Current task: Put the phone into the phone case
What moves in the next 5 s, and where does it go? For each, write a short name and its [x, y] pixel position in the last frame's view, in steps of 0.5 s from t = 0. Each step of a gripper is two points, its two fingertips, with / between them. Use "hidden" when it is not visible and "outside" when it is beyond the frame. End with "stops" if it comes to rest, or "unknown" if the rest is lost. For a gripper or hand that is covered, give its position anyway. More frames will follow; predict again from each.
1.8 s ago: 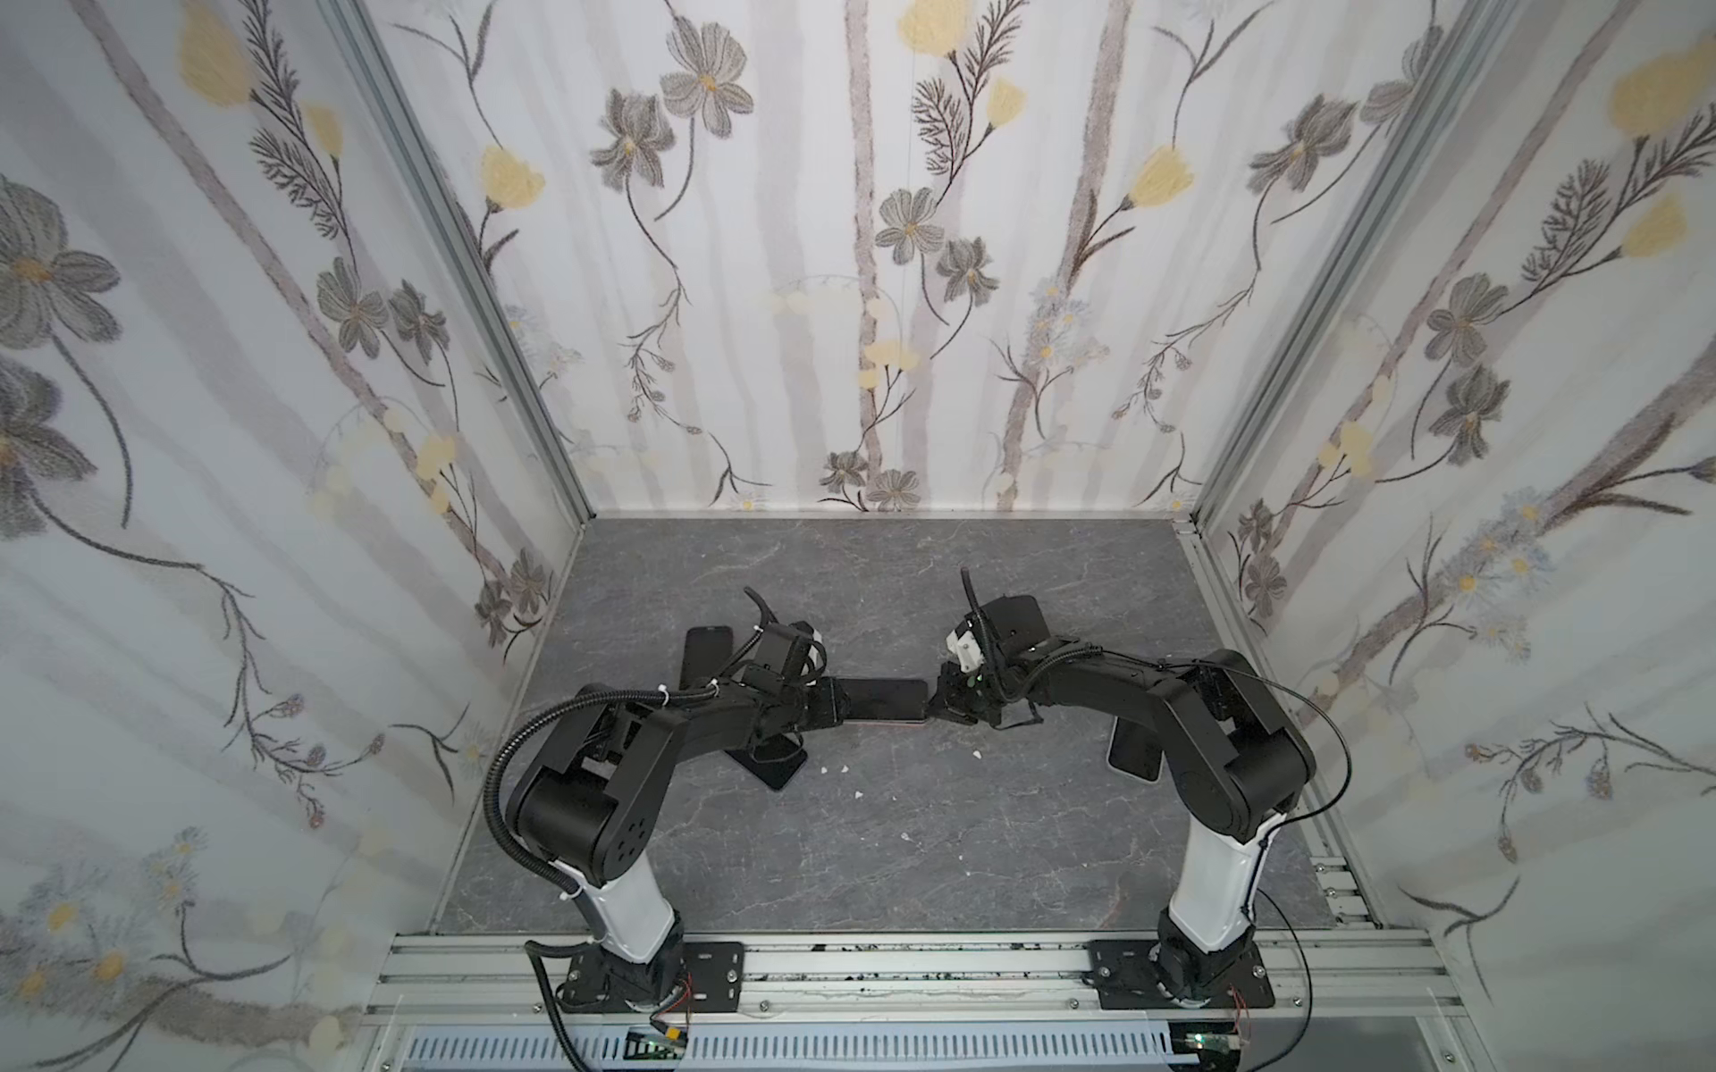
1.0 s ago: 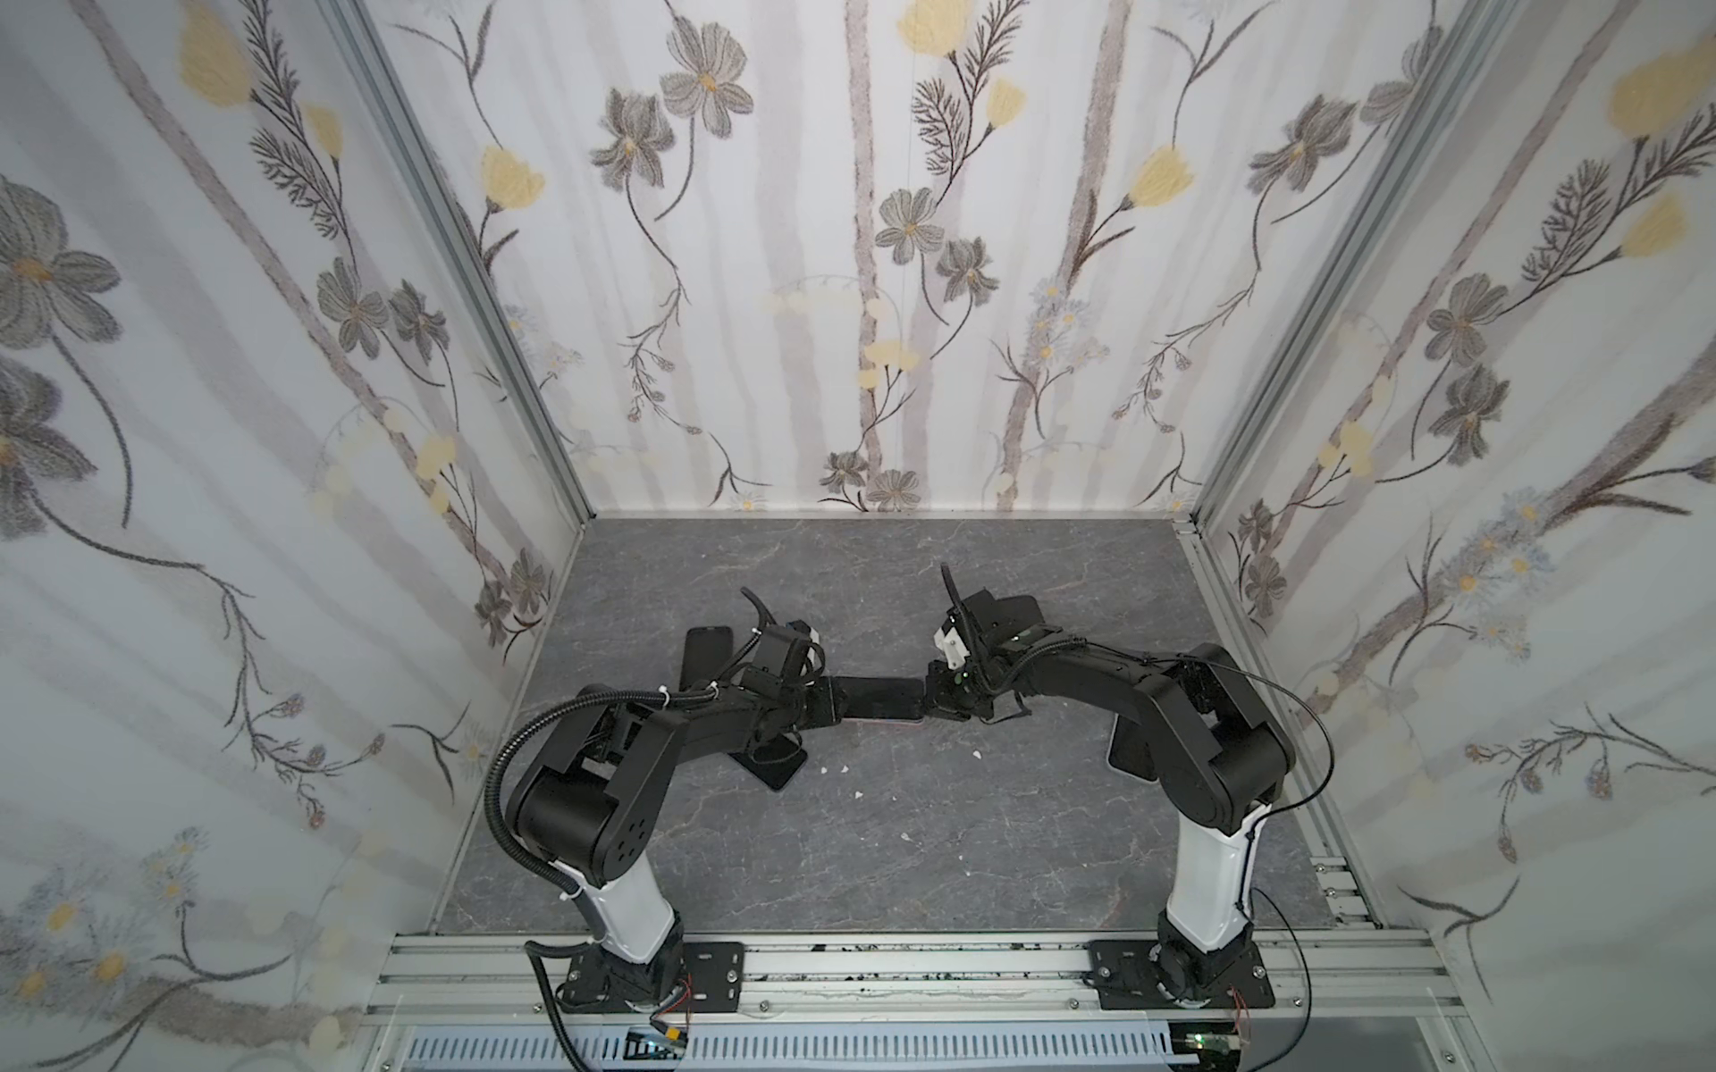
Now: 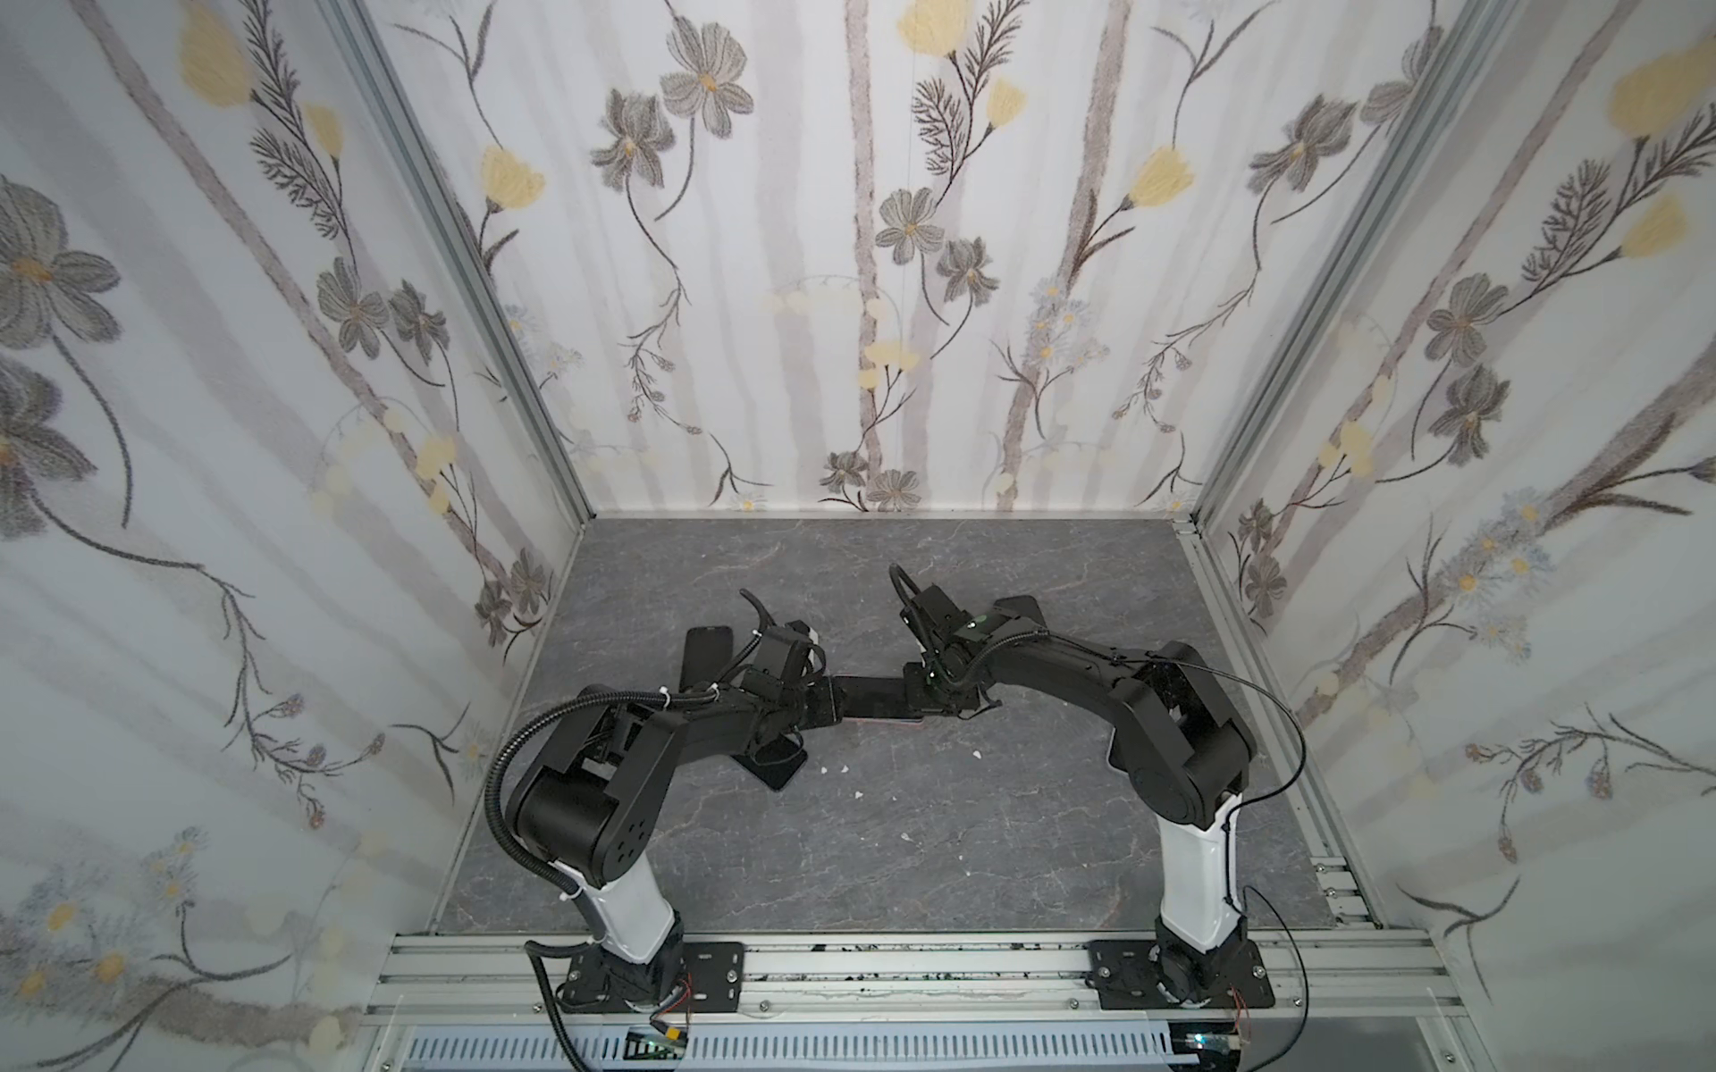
robot's left gripper: [824, 707]/[846, 703] [820, 708]/[842, 704] [820, 708]/[842, 704] [820, 708]/[842, 704] [808, 681]/[830, 676] [796, 649]/[821, 644] [805, 674]/[830, 668] [812, 677]/[834, 671] stops
robot's right gripper: [917, 707]/[927, 707] [920, 705]/[927, 705] [923, 716]/[927, 716] [924, 720]/[928, 720] [915, 693]/[933, 692] [923, 654]/[944, 655] [918, 666]/[939, 667] [912, 674]/[933, 675] stops

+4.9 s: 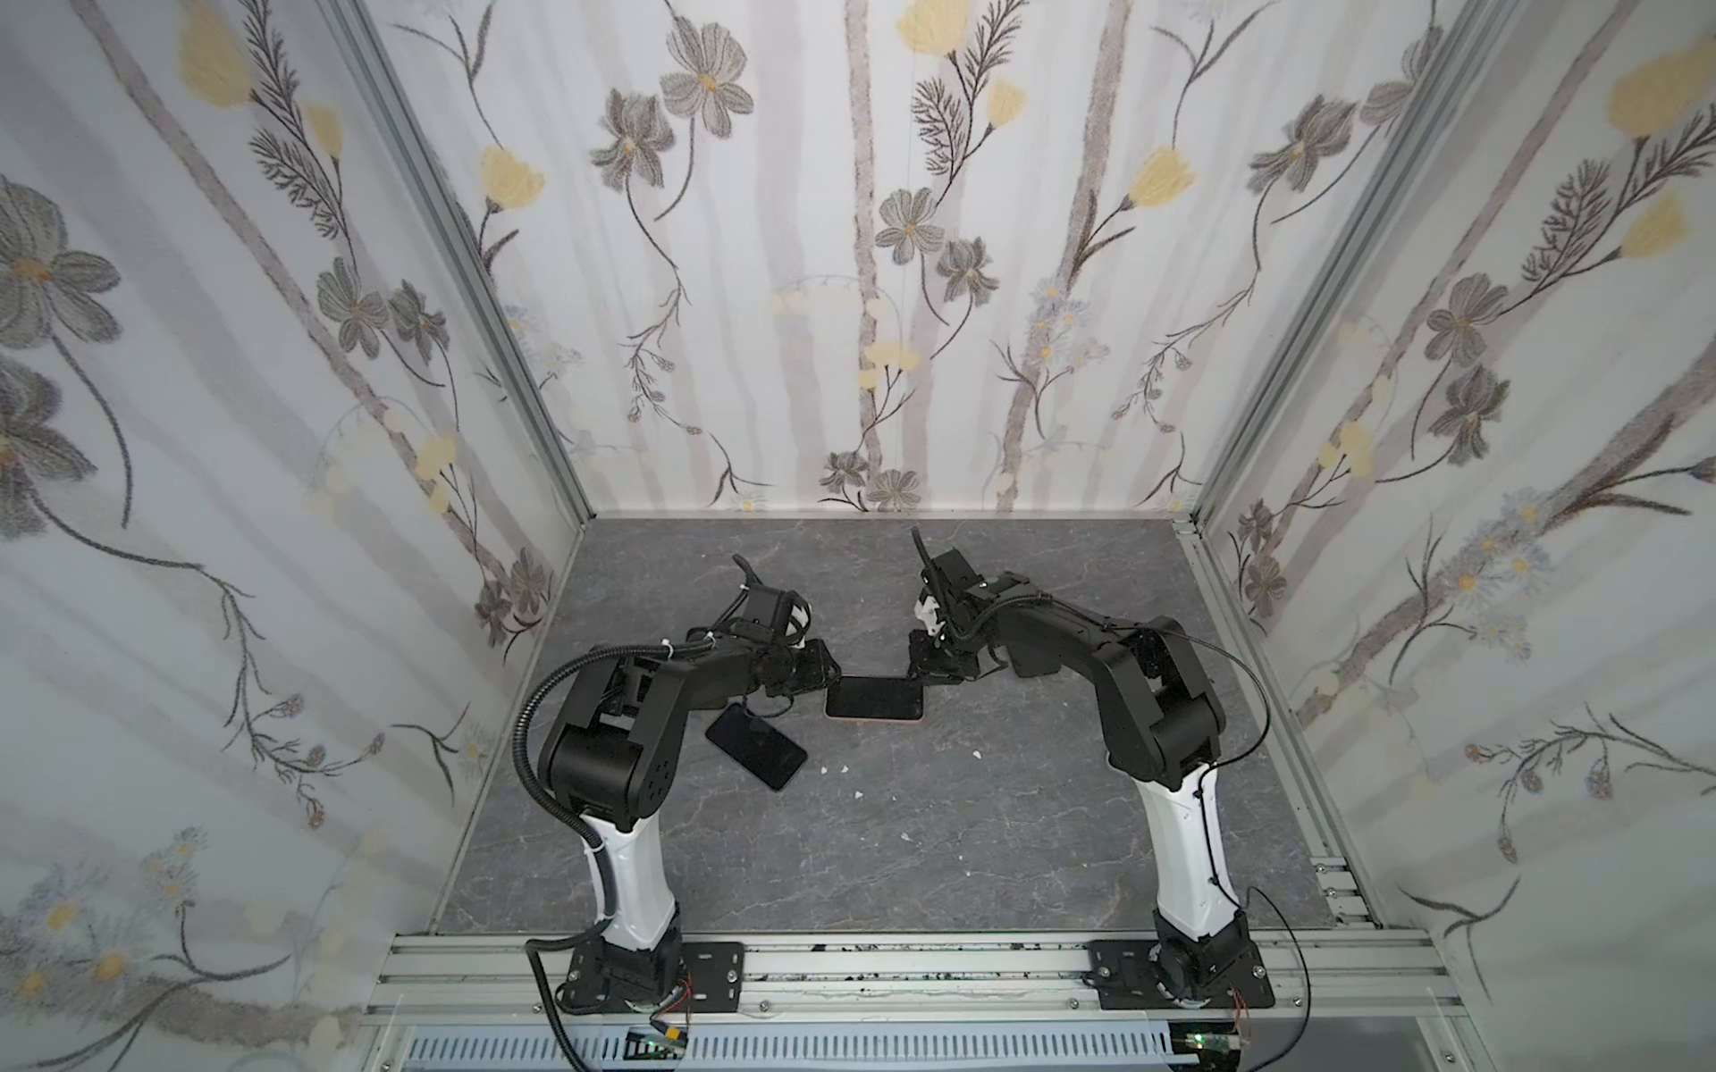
black smartphone: [874, 697] [874, 697] [874, 697] [874, 697] [874, 697] [874, 697] [874, 697] [874, 697] [901, 670] [947, 624] [960, 616]
pink phone case: [874, 699] [874, 699] [874, 699] [874, 699] [874, 699] [874, 699] [874, 699] [874, 699] [901, 672] [947, 627] [960, 619]
robot's left gripper: [822, 678]/[840, 673] [826, 686]/[839, 683] [825, 687]/[838, 684] [825, 688]/[837, 685] [818, 669]/[834, 666] [755, 624]/[788, 618] [708, 647]/[750, 639] stops
robot's right gripper: [909, 682]/[923, 683] [911, 683]/[925, 684] [919, 687]/[926, 687] [924, 699]/[927, 699] [903, 685]/[928, 680] [865, 686]/[898, 636] [872, 714]/[886, 659] [872, 729]/[885, 680] [892, 690]/[917, 658] [929, 628]/[972, 617] [937, 622]/[988, 620]

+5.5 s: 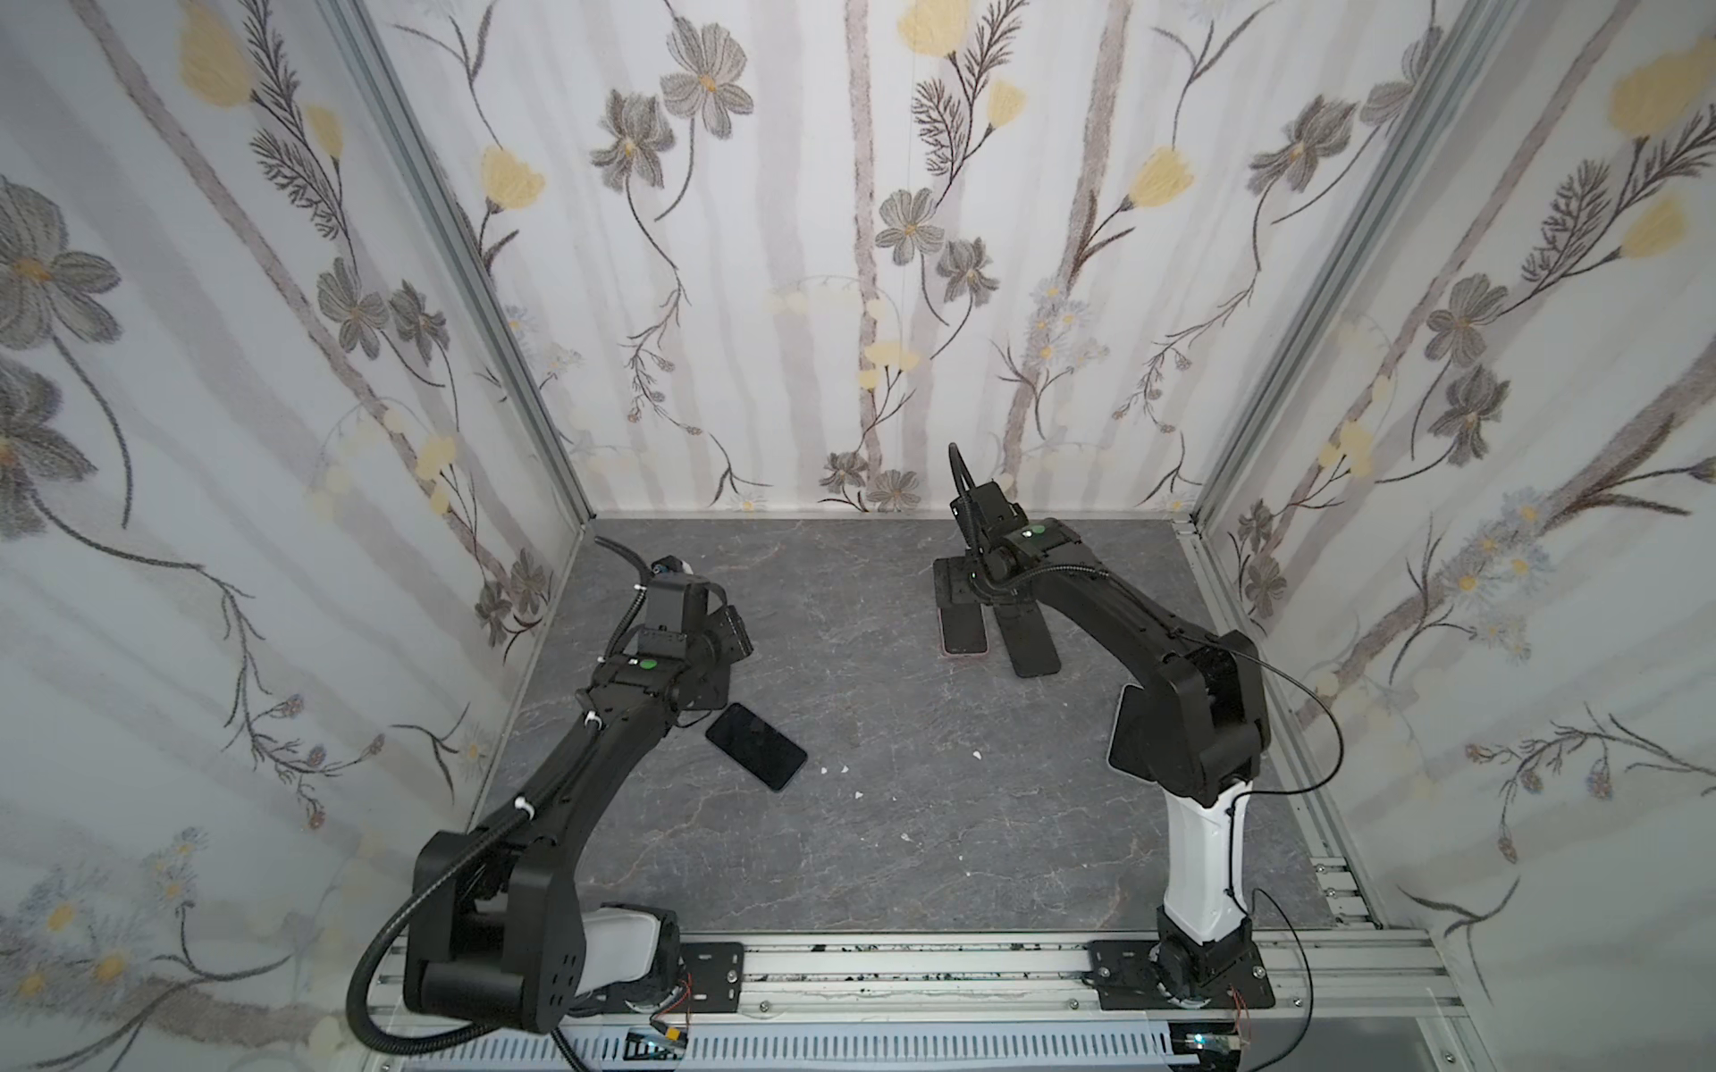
black phone case: [705, 667] [709, 666] [745, 666] [829, 686] [889, 724] stops
dark blue-edged smartphone: [756, 745] [756, 745] [756, 745] [756, 745] [756, 745] [756, 745] [756, 745] [754, 747] [754, 748] [770, 736] [805, 708]
robot's left gripper: [702, 639]/[740, 624] [723, 647]/[756, 635] [770, 644]/[802, 638] [883, 679]/[910, 687] [930, 729]/[947, 748] [851, 626]/[884, 638] [676, 617]/[718, 601] [636, 633]/[682, 614] [638, 650]/[683, 631] [643, 652]/[688, 634] [690, 642]/[730, 629]
robot's right gripper: [945, 589]/[1002, 586] [939, 661]/[995, 648] [940, 649]/[998, 637] [975, 637]/[1035, 629] [993, 627]/[1054, 620] [963, 646]/[1022, 635] [793, 743]/[843, 701] [746, 769]/[790, 722] [744, 770]/[781, 727] [768, 768]/[796, 734] [798, 738]/[829, 706]

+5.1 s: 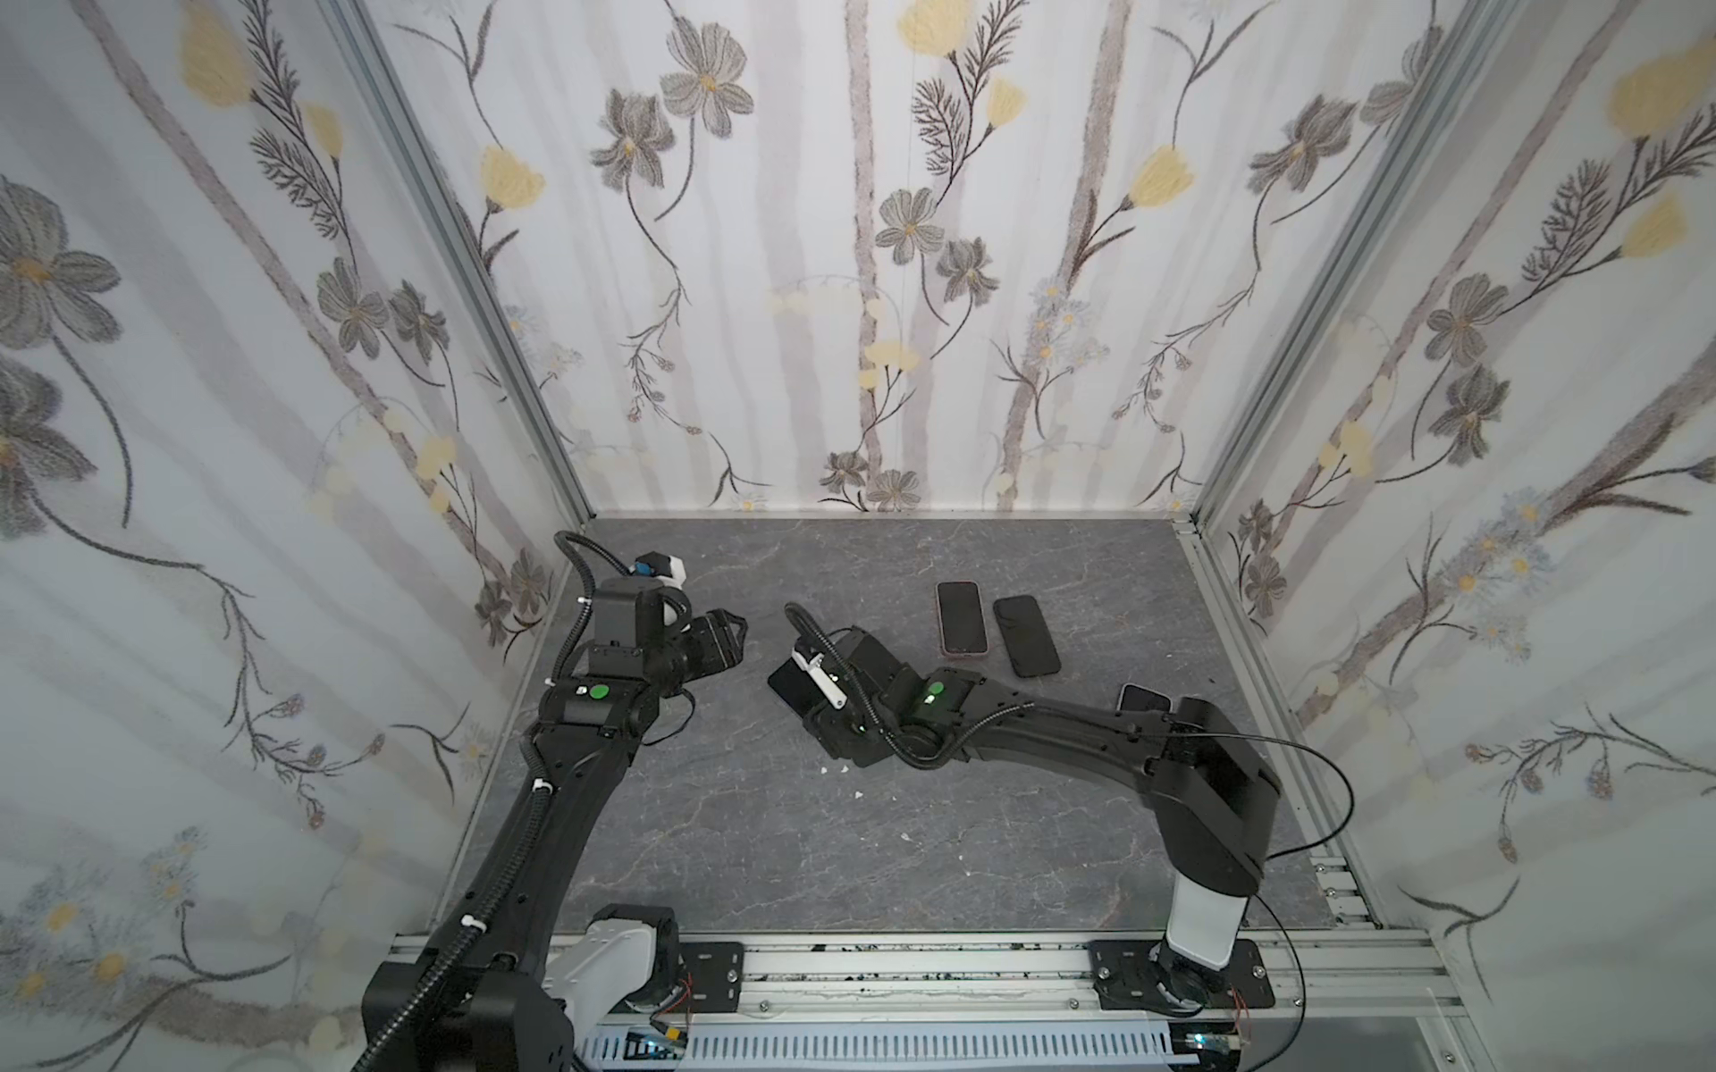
dark blue-edged smartphone: [812, 702] [844, 638] [846, 630] [841, 599] [831, 537] [836, 512] [847, 498] [883, 497] [935, 579] [919, 668] [898, 718]
robot's left gripper: [708, 636]/[745, 624] [791, 617]/[811, 608] [811, 607]/[815, 606] [805, 593]/[806, 593] [771, 517]/[773, 517] [752, 478]/[752, 480] [761, 478]/[761, 479] [757, 483]/[770, 490] [751, 604]/[784, 586] [801, 714]/[836, 702] [824, 729]/[858, 718]
robot's right gripper: [809, 722]/[842, 691] [838, 660]/[874, 628] [837, 668]/[872, 632] [835, 661]/[880, 615] [872, 585]/[919, 562] [892, 532]/[895, 521] [895, 535]/[893, 525] [917, 532]/[916, 530] [965, 565]/[968, 565] [942, 692]/[945, 692] [908, 712]/[910, 712]

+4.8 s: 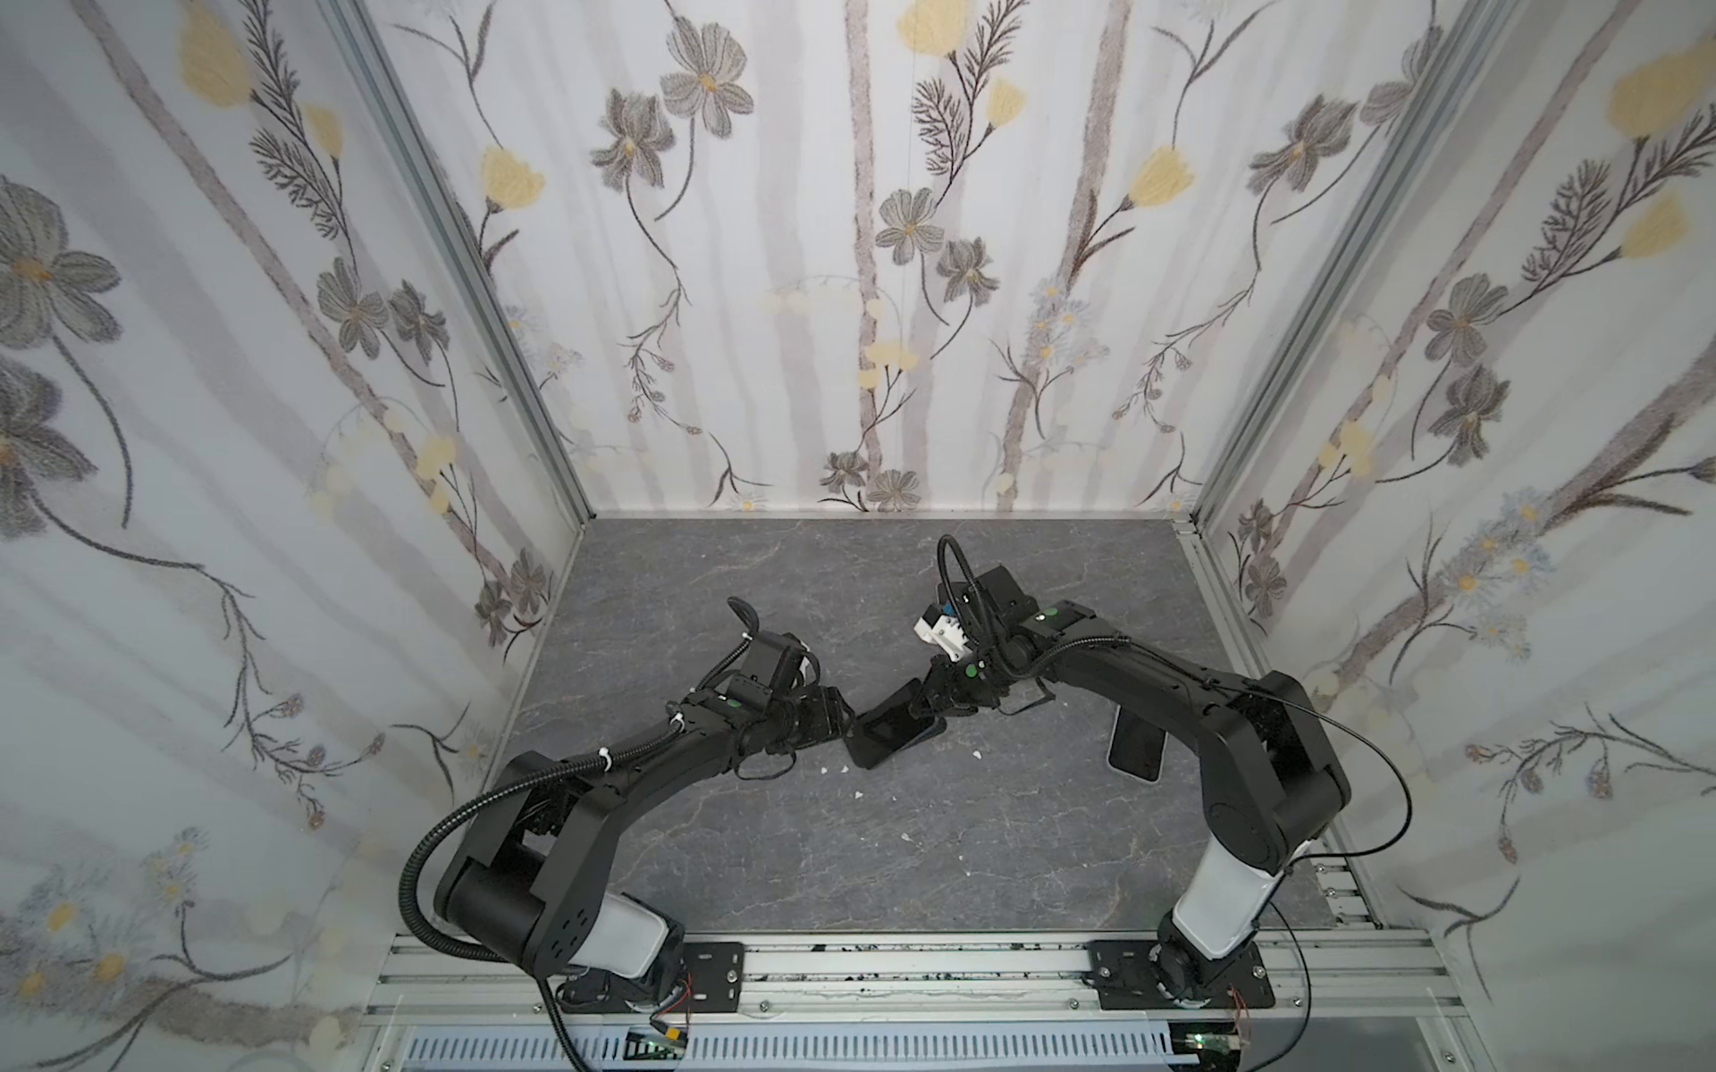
robot's left gripper: [818, 728]/[852, 717] [826, 728]/[859, 717] [828, 727]/[859, 717] [840, 735]/[868, 726] [846, 728]/[874, 719] [840, 743]/[863, 736] [844, 740]/[866, 733] [839, 739]/[862, 733] [849, 741]/[870, 736] stops
robot's right gripper: [914, 710]/[916, 710] [909, 710]/[911, 710] [914, 704]/[916, 704] [910, 712]/[912, 712] [918, 722]/[920, 722] [921, 728]/[923, 729] [923, 734]/[935, 739] [945, 718]/[968, 723] [964, 735]/[975, 737] [960, 742]/[964, 742] [967, 731]/[981, 731]

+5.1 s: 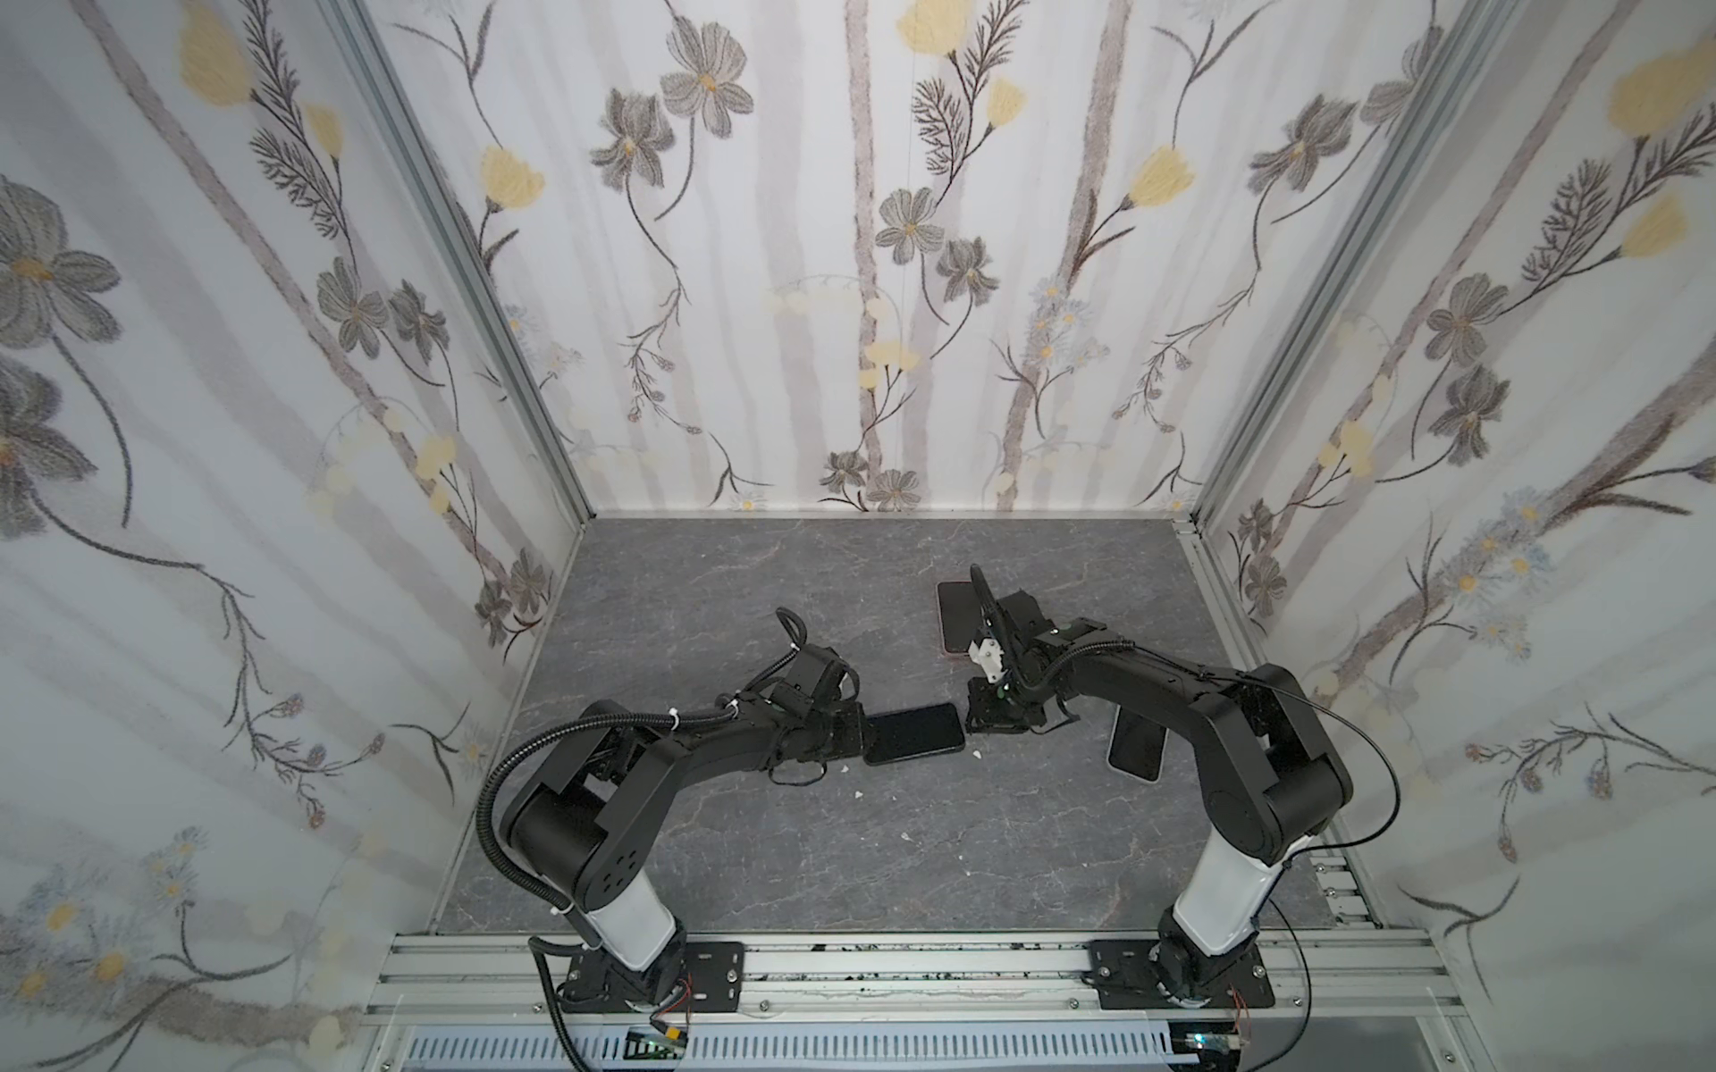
robot's left gripper: [853, 741]/[872, 737] [855, 739]/[874, 735] [854, 740]/[873, 736] [852, 740]/[871, 736] [858, 710]/[878, 707] [855, 725]/[875, 722] [856, 734]/[874, 732] [858, 734]/[876, 732] [857, 735]/[875, 733] [861, 700]/[879, 699] [837, 638]/[861, 643]
robot's right gripper: [968, 728]/[981, 728] [963, 732]/[972, 731] [965, 743]/[968, 743] [962, 742]/[969, 741] [954, 699]/[974, 695] [952, 703]/[959, 702] [954, 717]/[958, 716] [953, 724]/[959, 723] [953, 727]/[959, 725] [938, 705]/[952, 700] [922, 612]/[946, 600]

